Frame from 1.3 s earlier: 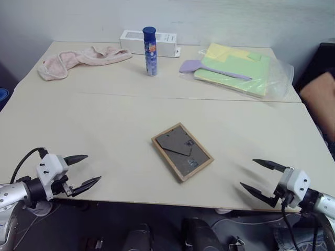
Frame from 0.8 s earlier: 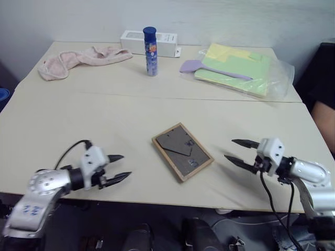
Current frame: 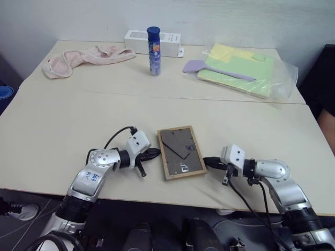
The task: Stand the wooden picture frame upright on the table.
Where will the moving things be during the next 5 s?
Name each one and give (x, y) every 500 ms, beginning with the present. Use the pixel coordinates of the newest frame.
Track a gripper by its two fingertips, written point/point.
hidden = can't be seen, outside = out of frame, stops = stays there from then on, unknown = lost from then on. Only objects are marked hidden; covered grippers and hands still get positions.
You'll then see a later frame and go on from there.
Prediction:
wooden picture frame: (181, 152) (181, 153) (180, 153) (180, 153) (181, 149) (183, 141) (184, 134) (183, 135) (180, 138) (183, 148) (182, 140)
left gripper: (160, 151)/(161, 152) (162, 153)/(165, 154) (165, 158)/(169, 158) (170, 161)/(175, 160) (173, 157)/(178, 157) (171, 149)/(174, 154) (169, 144)/(171, 152) (167, 146)/(169, 149) (163, 148)/(166, 147) (165, 154)/(169, 152) (157, 145)/(163, 140)
right gripper: (203, 158)/(203, 162) (201, 163)/(201, 165) (201, 165)/(201, 167) (200, 168)/(199, 170) (198, 162)/(197, 167) (195, 141)/(191, 156) (188, 123)/(182, 145) (199, 124)/(193, 150) (211, 124)/(205, 154) (203, 123)/(197, 147) (198, 123)/(196, 139)

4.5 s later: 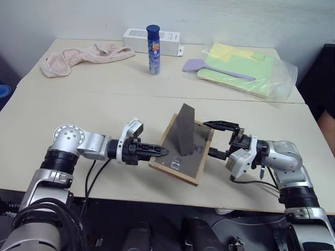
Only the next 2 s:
wooden picture frame: (183, 148) (182, 140) (194, 121) (212, 104) (210, 112)
left gripper: (165, 154)/(169, 152) (157, 145)/(163, 140) (141, 129)/(149, 132) (128, 116)/(138, 135) (135, 120)/(144, 140)
right gripper: (203, 123)/(197, 147) (198, 123)/(196, 139) (201, 120)/(198, 130) (209, 120)/(202, 127) (207, 126)/(200, 132)

